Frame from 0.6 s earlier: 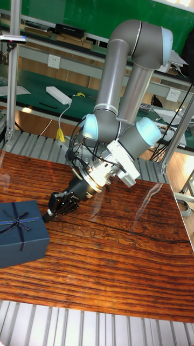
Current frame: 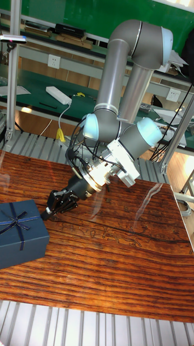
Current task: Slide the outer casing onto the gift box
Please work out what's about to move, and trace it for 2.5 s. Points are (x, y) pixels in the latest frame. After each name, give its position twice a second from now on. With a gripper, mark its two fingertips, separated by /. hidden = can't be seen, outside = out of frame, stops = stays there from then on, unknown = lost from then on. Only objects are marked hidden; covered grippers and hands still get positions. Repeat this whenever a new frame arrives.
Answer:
black two-finger gripper: (42, 218)/(45, 219) (51, 218)/(54, 220) (60, 219)/(63, 221) (70, 221)/(72, 222) (84, 228)/(86, 230) (92, 233)/(95, 234)

